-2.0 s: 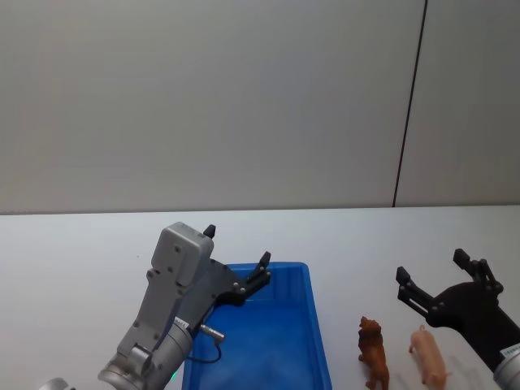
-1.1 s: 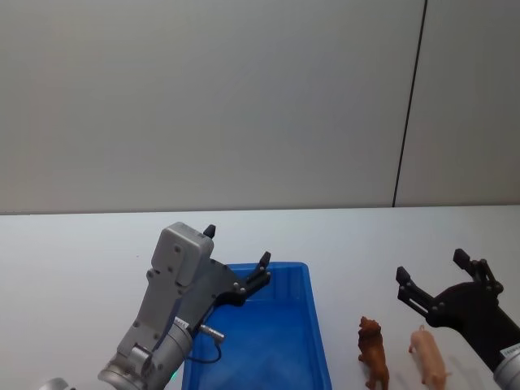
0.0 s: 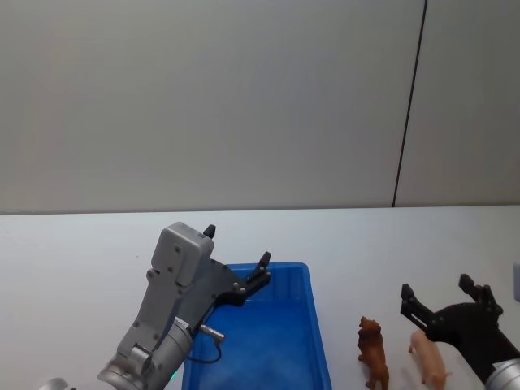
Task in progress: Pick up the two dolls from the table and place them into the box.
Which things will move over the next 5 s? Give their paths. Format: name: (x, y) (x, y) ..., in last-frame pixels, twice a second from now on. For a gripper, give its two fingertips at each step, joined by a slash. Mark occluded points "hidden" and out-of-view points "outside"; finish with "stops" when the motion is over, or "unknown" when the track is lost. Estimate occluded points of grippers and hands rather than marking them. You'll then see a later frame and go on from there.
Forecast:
pink toy pig: (429, 358) (429, 358) (429, 358) (429, 358) (429, 358) (427, 354) (416, 337) (382, 317) (348, 297) (303, 303) (266, 341)
right gripper: (405, 285)/(463, 275) (405, 308)/(461, 300) (404, 331)/(458, 324) (399, 348)/(452, 341) (407, 355)/(450, 350) (414, 354)/(441, 350) (404, 338)/(429, 333) (371, 321)/(394, 312) (338, 303)/(359, 292) (297, 304)/(320, 288) (275, 312)/(306, 290)

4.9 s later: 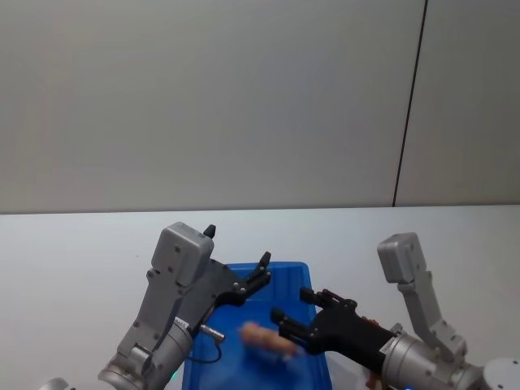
pink toy pig: (268, 340) (258, 345) stops
brown toy lion: (373, 354) (373, 354) (373, 354) (373, 354) (373, 354) (373, 354) (373, 354) (372, 346) (364, 320) (336, 289) (287, 316)
right gripper: (274, 312)/(302, 292) (279, 310)/(320, 283) (315, 301)/(362, 279) (351, 308)/(404, 292) (362, 332)/(417, 315) (361, 349)/(409, 335) (356, 351)/(390, 343) (361, 348)/(387, 339) (355, 324)/(377, 315) (327, 295)/(348, 282) (293, 292)/(318, 277)

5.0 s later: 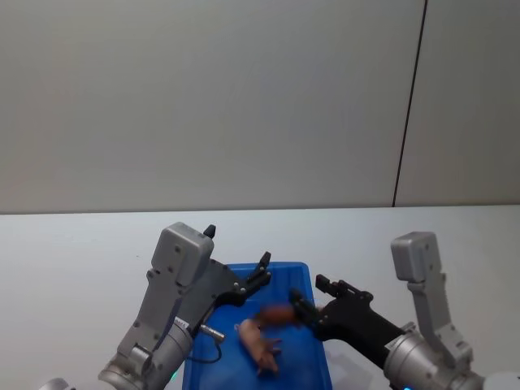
pink toy pig: (258, 345) (244, 346) (240, 350) stops
brown toy lion: (287, 316) (285, 351) stops
left gripper: (213, 226)/(268, 253) (213, 226)/(268, 253) (213, 226)/(268, 253) (212, 226)/(268, 253) (202, 230)/(259, 256) (173, 243)/(231, 267) (135, 263)/(195, 286) (117, 290)/(175, 311) (112, 320)/(167, 340) (107, 344)/(161, 363) (121, 358)/(162, 375)
right gripper: (293, 292)/(318, 277) (282, 301)/(325, 281) (311, 292)/(358, 276) (351, 289)/(403, 277) (381, 288)/(438, 279) (389, 288)/(447, 280) (392, 288)/(450, 280) stops

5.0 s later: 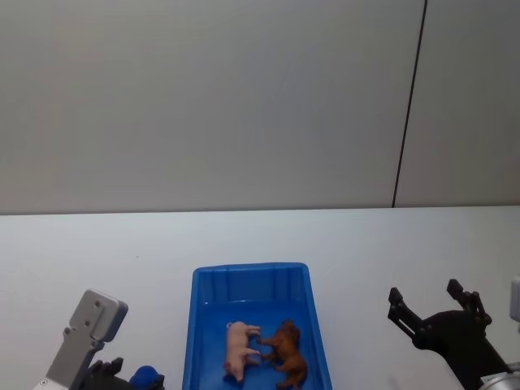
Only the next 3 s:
round blue toy: (145, 383) (142, 383) (147, 362) (173, 322) hidden hidden hidden
left gripper: (121, 358)/(162, 375) (131, 368)/(156, 379) (140, 348)/(158, 359) (168, 308)/(184, 318) (198, 289)/(223, 308) (228, 275)/(264, 307) (252, 263)/(297, 305)

